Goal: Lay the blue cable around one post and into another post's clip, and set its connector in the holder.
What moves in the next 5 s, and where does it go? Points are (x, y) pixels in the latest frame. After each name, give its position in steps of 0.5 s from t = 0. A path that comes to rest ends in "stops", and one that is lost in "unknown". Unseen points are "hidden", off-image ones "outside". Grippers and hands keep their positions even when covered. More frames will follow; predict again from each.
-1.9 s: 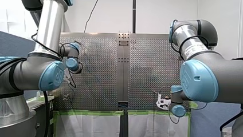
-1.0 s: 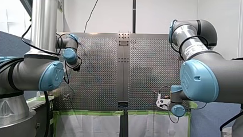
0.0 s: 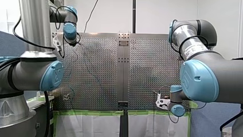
robot's left gripper: (73, 43) (69, 27) (74, 19) (74, 24) (76, 35) (75, 35) (73, 35) (70, 33) stops

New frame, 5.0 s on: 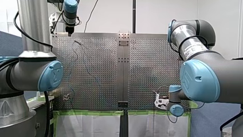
robot's left gripper: (70, 32) (75, 31) (86, 34) (92, 50) (103, 51) (114, 48) (124, 58) (131, 69) (128, 76) (121, 87) (123, 95)

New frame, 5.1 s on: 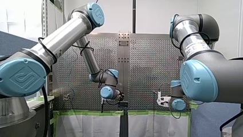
robot's left gripper: (123, 97) (123, 105) (118, 115) (112, 127) (116, 115) (120, 111) (124, 107) (124, 105) (123, 109) (121, 110) (122, 107)

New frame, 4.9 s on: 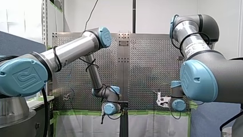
blue cable: (97, 81) (97, 81) (97, 81) (99, 81) (102, 80) (105, 80) (106, 80) stops
robot's left gripper: (122, 108) (123, 107) (123, 107) (126, 107) (136, 103) (138, 102) (138, 101) (140, 100) (141, 98) (142, 98) (143, 97)
robot's right gripper: (167, 100) (168, 100) (168, 100) (169, 100) (175, 99) (185, 98) (187, 97) (187, 95) (186, 95) (187, 94) (187, 93)

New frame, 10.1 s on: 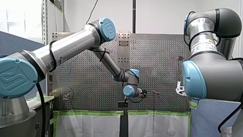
robot's left gripper: (146, 94) (146, 92) (143, 94) (145, 95) (145, 95) (144, 97) (142, 97) (141, 98) (142, 97) (140, 94) (138, 93)

